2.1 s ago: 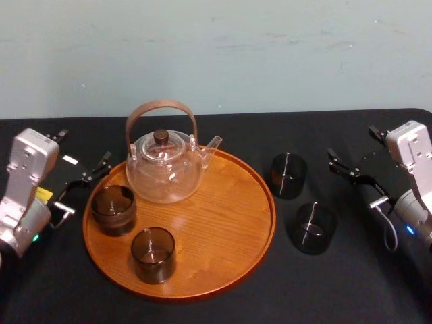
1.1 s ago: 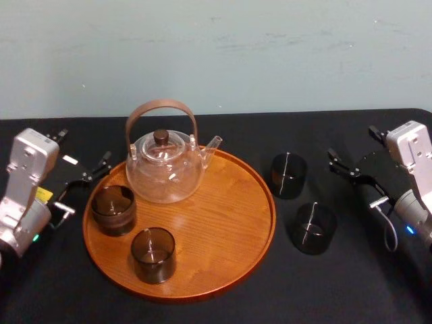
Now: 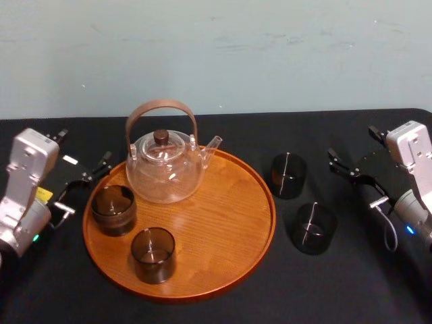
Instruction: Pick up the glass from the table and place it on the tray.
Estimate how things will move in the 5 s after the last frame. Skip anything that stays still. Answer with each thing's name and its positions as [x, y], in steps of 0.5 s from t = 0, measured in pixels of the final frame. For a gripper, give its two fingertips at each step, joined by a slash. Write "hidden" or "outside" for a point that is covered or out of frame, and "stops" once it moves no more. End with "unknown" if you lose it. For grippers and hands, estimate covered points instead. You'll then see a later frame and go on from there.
robot's right gripper: [332, 148]/[370, 129] [322, 158]/[359, 137] [312, 170]/[348, 148] [298, 187]/[332, 165] [300, 205]/[333, 184] [299, 217]/[332, 197] [296, 225]/[328, 205] [296, 228]/[327, 208] [294, 233]/[326, 213] [293, 233]/[324, 214] [290, 232]/[321, 213]

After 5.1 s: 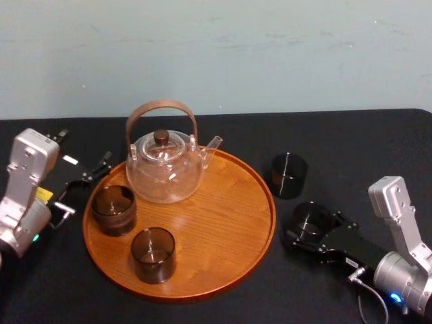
smoked glass cup: [309, 227] [309, 226] [308, 226] [300, 219] [271, 215] [239, 221] [221, 229] [216, 233] [215, 235] stops
robot's right gripper: [289, 232]/[320, 213] [288, 233]/[318, 214] [289, 231]/[317, 214] [280, 225]/[308, 205] [251, 222]/[276, 199] [218, 231]/[243, 206] [200, 240]/[224, 214] [198, 245]/[221, 219] [198, 247]/[221, 222] stops

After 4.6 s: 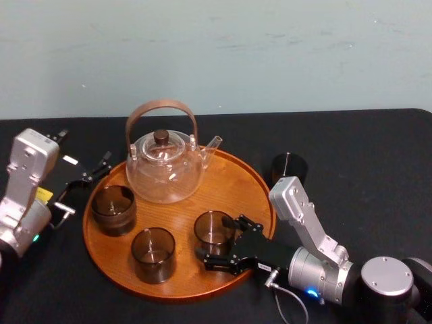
robot's right gripper: [197, 248]/[222, 220] [199, 247]/[224, 219] [207, 233]/[234, 203] [228, 219]/[257, 190] [259, 213]/[289, 187] [289, 209]/[321, 186] [311, 200]/[344, 182] [307, 190]/[340, 171] [298, 181]/[328, 163] [292, 177]/[321, 159] [284, 173]/[313, 156]

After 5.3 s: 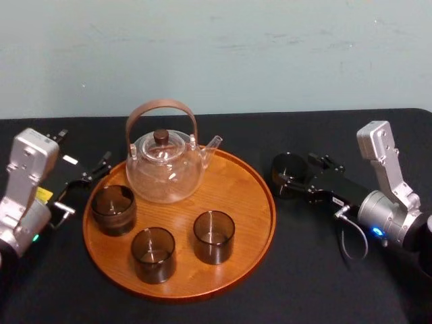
smoked glass cup: [288, 176] [287, 176] [287, 176] [287, 176] [287, 176] [286, 176] [286, 176] [281, 174] [275, 172] [269, 171] [256, 173]
robot's right gripper: [281, 174]/[309, 157] [277, 177]/[304, 159] [277, 176]/[304, 158] [276, 176]/[303, 158] [275, 175]/[303, 158] [277, 174]/[301, 159] [277, 174]/[301, 159] [277, 174]/[301, 159] [276, 170]/[300, 153] [262, 171]/[285, 152] [245, 173]/[268, 154]

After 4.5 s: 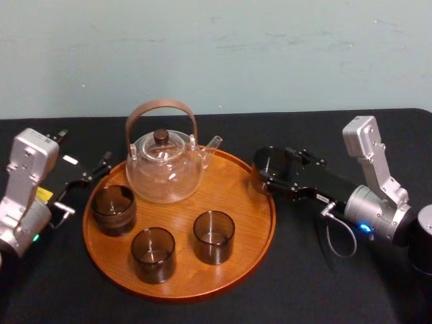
smoked glass cup: [269, 171] [256, 173] [244, 176] [238, 179] [237, 180] stops
robot's right gripper: [262, 171]/[285, 152] [245, 173]/[268, 154] [235, 176]/[257, 156] [229, 179]/[250, 159] [229, 180]/[250, 159] [228, 181]/[252, 158] [234, 176]/[259, 152] [254, 169]/[281, 144] [285, 170]/[314, 147] [295, 169]/[326, 147] [295, 169]/[325, 148]

